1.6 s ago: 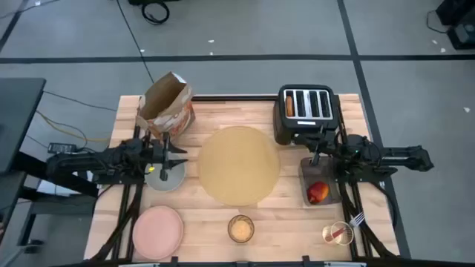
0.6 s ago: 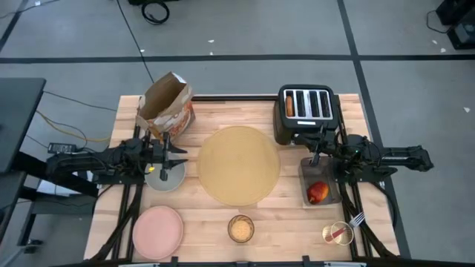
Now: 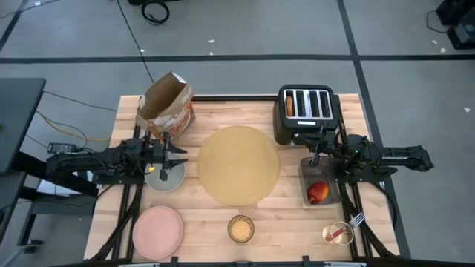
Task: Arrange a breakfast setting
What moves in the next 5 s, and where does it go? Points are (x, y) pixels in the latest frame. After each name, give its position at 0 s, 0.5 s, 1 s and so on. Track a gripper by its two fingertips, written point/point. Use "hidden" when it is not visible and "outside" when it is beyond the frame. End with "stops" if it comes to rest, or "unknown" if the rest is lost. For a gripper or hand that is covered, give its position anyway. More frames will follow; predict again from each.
robot's left gripper: (188, 153)/(188, 160) (188, 153)/(188, 160) (188, 153)/(188, 160) (188, 153)/(188, 160) (188, 153)/(188, 160) (188, 153)/(188, 160) (188, 153)/(188, 160) (188, 151)/(188, 157) (184, 171)/(180, 177) (170, 224)/(169, 227) (189, 229)/(191, 231)
robot's right gripper: (297, 136)/(297, 135) (297, 136)/(297, 135) (297, 136)/(297, 135) (297, 136)/(297, 135) (300, 130)/(300, 130) (307, 124)/(307, 124) (290, 121)/(291, 121) (268, 132)/(268, 132) (259, 134)/(259, 134) (258, 119)/(259, 119) (256, 119)/(260, 113)

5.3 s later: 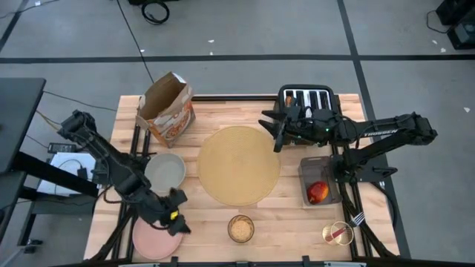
grey bowl: (165, 172) (165, 172) (165, 172) (171, 177) (207, 173) (237, 155) stops
robot's left gripper: (188, 227)/(190, 230) (178, 181)/(184, 186) (179, 180)/(183, 186) (179, 194)/(179, 195) (200, 189)/(199, 190) (225, 169)/(225, 169) (227, 169)/(227, 169) (227, 170)/(226, 172) (224, 163)/(221, 171) (196, 156)/(194, 166) (172, 146)/(169, 156)
robot's right gripper: (257, 120)/(261, 112) (257, 122)/(260, 114) (257, 122)/(260, 115) (260, 115)/(264, 107) (264, 118)/(267, 109) (269, 127)/(273, 119) (272, 129)/(276, 122) (272, 129)/(276, 122) (269, 129)/(274, 122) (248, 127)/(254, 121) (234, 114)/(241, 113)

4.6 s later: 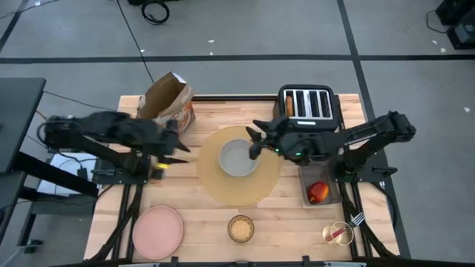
robot's left gripper: (191, 153)/(188, 163) (169, 145)/(166, 155) stops
robot's right gripper: (245, 124)/(252, 119) (231, 114)/(238, 114) (222, 114)/(228, 116) (217, 112)/(223, 112) (213, 111)/(218, 111) stops

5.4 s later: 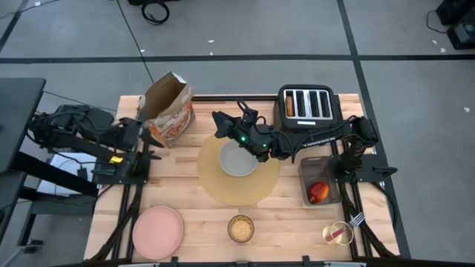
robot's left gripper: (165, 148)/(162, 158) (155, 140)/(153, 150) (161, 132)/(161, 142) (180, 126)/(181, 136) (186, 103)/(190, 109) (176, 88)/(182, 94) (178, 87)/(183, 93) (172, 78)/(180, 84) (168, 90)/(177, 98) (173, 94)/(182, 102) (175, 97)/(183, 105)
robot's right gripper: (213, 111)/(218, 112) (213, 111)/(218, 112) (213, 111)/(218, 112) (213, 111)/(218, 112) (213, 111)/(218, 112) (203, 113)/(207, 112) (201, 106)/(204, 106) (203, 97)/(206, 96) stops

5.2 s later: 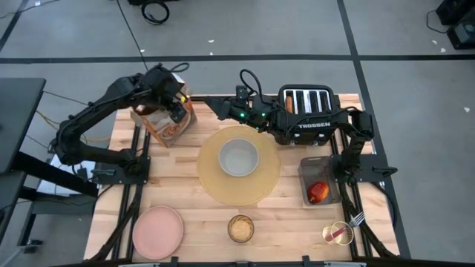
open cereal box: (165, 112) (168, 111) (168, 110) (168, 110) (168, 110) (168, 110) (168, 109) (168, 108) (170, 103) (182, 103) (191, 102)
robot's right gripper: (203, 97)/(206, 97) (203, 97)/(206, 97) (203, 97)/(206, 97) (205, 92)/(207, 92) (208, 82)/(211, 82) (213, 72)/(216, 74) (211, 73)/(213, 73) (208, 94)/(213, 86) (217, 112)/(221, 98) (212, 105)/(216, 89) (212, 114)/(213, 96)

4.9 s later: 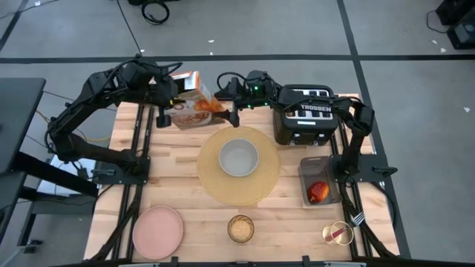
open cereal box: (190, 102) (195, 102) (195, 103) (200, 103) (224, 119) (267, 154) (286, 168) (282, 170) (277, 168) (272, 166) (268, 164)
robot's left gripper: (184, 101)/(184, 101) (190, 101)/(190, 101) (193, 101)/(193, 101) (185, 92)/(186, 104) (144, 62)/(150, 80) (152, 71)/(158, 87) (166, 84)/(171, 99) (163, 88)/(168, 103) stops
robot's right gripper: (212, 113)/(213, 96) (215, 119)/(216, 101) (212, 119)/(213, 106) (222, 117)/(223, 105) (248, 133)/(248, 121) (288, 168)/(291, 159) (298, 178)/(304, 171) (291, 178)/(300, 172) (286, 175)/(296, 172) (277, 170)/(288, 170) (275, 167)/(286, 169)

